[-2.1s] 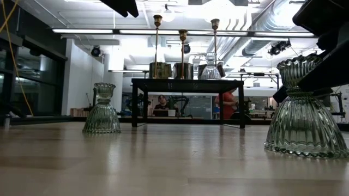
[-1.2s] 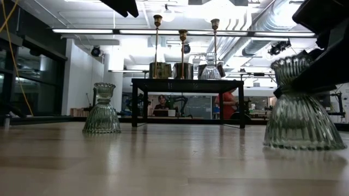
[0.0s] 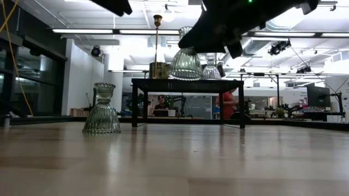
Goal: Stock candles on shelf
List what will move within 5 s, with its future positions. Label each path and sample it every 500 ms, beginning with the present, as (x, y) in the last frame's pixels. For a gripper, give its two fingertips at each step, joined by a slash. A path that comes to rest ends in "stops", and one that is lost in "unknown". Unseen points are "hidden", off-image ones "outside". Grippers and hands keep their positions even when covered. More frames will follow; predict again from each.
green ribbed glass candle holder: (187, 56) (177, 50) (178, 55) (181, 63) (183, 68) stops
robot's left gripper: (124, 14)/(132, 12) (131, 27)/(130, 18) (125, 36)/(123, 25) (125, 35)/(122, 25) (125, 36)/(122, 25) (125, 36)/(122, 25) (125, 36)/(122, 25) (125, 36)/(122, 25) (124, 36)/(122, 25) (124, 37)/(122, 26) (123, 41)/(121, 31)
robot's right gripper: (183, 46)/(187, 50) (177, 41)/(182, 45) (179, 42)/(184, 44) (179, 56)/(184, 58) (182, 61)/(187, 63) (182, 62)/(188, 63) (181, 63)/(187, 64) (179, 62)/(189, 65) (179, 60)/(189, 63) (180, 49)/(190, 52) (184, 30)/(193, 35)

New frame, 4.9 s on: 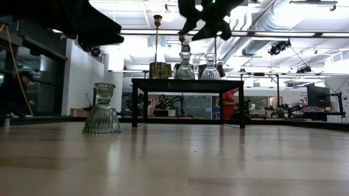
green ribbed glass candle holder: (103, 111) (103, 111) (103, 111) (103, 111) (103, 111) (104, 111) (104, 110) (108, 105) (129, 78) (137, 74) (145, 70)
robot's left gripper: (124, 38)/(121, 28) (107, 73)/(103, 69) (93, 92)/(87, 89) (93, 111)/(88, 114) (113, 97)/(108, 96) (115, 104)/(114, 106) (115, 104)/(115, 105) (116, 103)/(116, 103) (135, 73)/(137, 71) (157, 43)/(163, 41) (156, 55)/(162, 53)
robot's right gripper: (183, 34)/(192, 39) (192, 24)/(200, 29) (191, 23)/(200, 28) (191, 24)/(200, 29) stops

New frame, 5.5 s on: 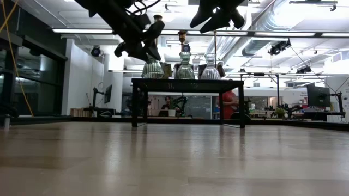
robot's left gripper: (154, 62)/(160, 59) (155, 64)/(161, 62) (156, 66)/(162, 65) (156, 66)/(161, 65) (156, 66)/(162, 65) (154, 67)/(165, 65) (154, 65)/(165, 63) (153, 55)/(165, 52) (151, 36)/(160, 31) (124, 30)/(126, 21) (104, 38)/(105, 29)
robot's right gripper: (193, 27)/(201, 31) (193, 27)/(201, 31) (193, 27)/(201, 31) (193, 27)/(201, 31) (193, 27)/(201, 31) (193, 27)/(201, 32) (194, 29)/(202, 33) (194, 29)/(202, 33) (200, 37)/(207, 40) (224, 30)/(224, 41) (259, 14)/(252, 28)

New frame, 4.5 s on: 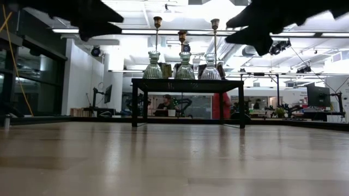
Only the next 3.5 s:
robot's left gripper: (124, 30)/(126, 21) (104, 38)/(105, 29) (94, 43)/(94, 32) (93, 50)/(93, 40) (93, 53)/(91, 43) (91, 61)/(85, 53) stops
robot's right gripper: (224, 30)/(224, 41) (259, 14)/(252, 28) (269, 22)/(262, 36) (271, 27)/(263, 40) (271, 38)/(264, 50) (272, 47)/(265, 59) stops

